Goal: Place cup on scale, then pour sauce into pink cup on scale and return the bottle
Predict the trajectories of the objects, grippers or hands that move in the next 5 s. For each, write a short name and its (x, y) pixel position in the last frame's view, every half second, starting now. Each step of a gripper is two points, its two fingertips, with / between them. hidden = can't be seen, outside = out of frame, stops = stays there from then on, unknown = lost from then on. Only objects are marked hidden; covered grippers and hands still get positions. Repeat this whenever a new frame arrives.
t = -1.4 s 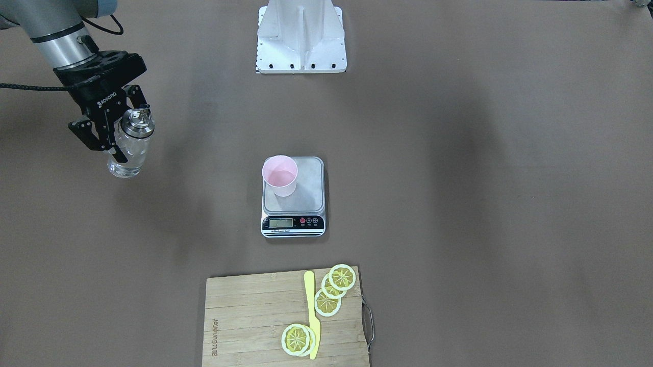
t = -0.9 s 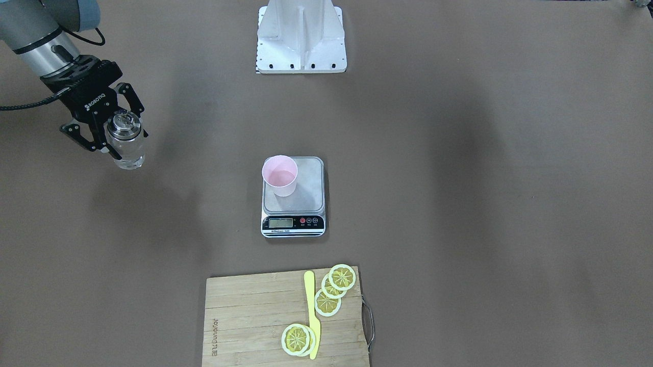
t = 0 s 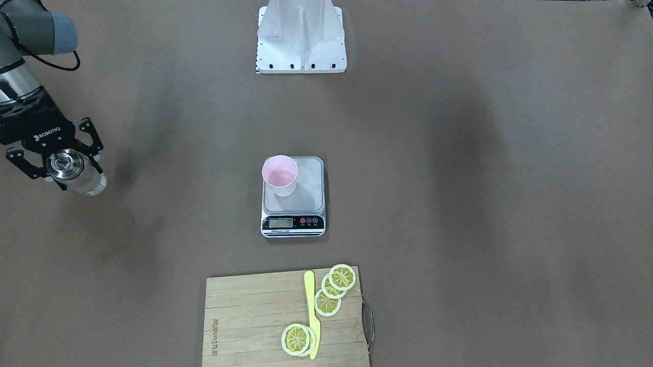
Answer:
clear glass sauce bottle with metal spout: (79, 173) (63, 180) (58, 182) (63, 179) (64, 178) (60, 184) stops
robot's right gripper: (99, 172)/(67, 187) (80, 184)/(48, 200) (78, 180)/(48, 199) (85, 172)/(59, 194) (82, 174)/(58, 196) (77, 181)/(53, 202) (75, 181)/(53, 202) (76, 179)/(55, 200) stops

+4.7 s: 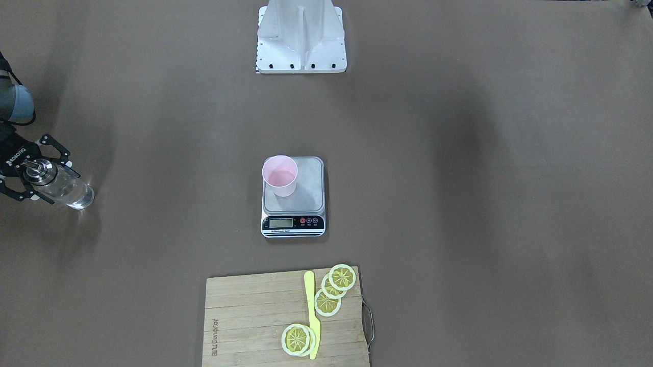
robot's right gripper: (78, 178)/(54, 202) (78, 173)/(48, 203) (79, 169)/(49, 200) (75, 165)/(45, 196) (65, 157)/(37, 188) (42, 146)/(14, 177) outside outside outside outside outside

